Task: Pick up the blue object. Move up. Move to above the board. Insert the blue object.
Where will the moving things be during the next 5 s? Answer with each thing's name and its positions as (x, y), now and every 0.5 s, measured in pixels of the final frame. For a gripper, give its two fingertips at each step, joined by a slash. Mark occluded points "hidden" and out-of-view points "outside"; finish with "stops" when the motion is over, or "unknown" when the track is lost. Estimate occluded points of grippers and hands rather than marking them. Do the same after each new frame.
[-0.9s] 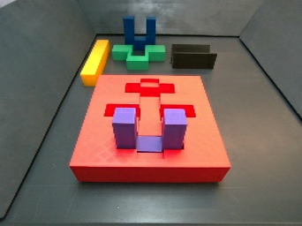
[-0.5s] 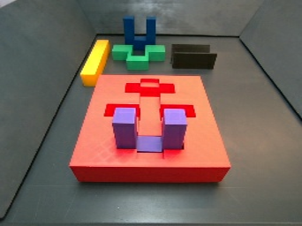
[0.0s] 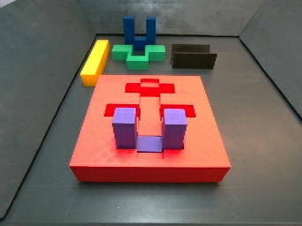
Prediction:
blue U-shaped block: (140, 34) (140, 34) (140, 34) (140, 34) (140, 34) (143, 31) (145, 31) (146, 31) (148, 26) hidden hidden
gripper: outside (172, 5)/(144, 4) (171, 12)/(144, 11) (169, 23)/(143, 21) (167, 31)/(142, 30) (160, 30)/(148, 29) (162, 29)/(151, 28) (163, 30)/(151, 29) (164, 18)/(153, 17) outside outside

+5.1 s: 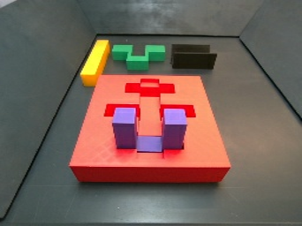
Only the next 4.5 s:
blue U-shaped block: hidden hidden hidden hidden (161, 2) (156, 26) (155, 50) (156, 63) (153, 67) (149, 71)
gripper: outside outside outside outside outside (188, 20)/(166, 22) (186, 44)/(165, 46) (183, 59)/(163, 60) (179, 62)/(160, 63) (175, 66)/(157, 67)

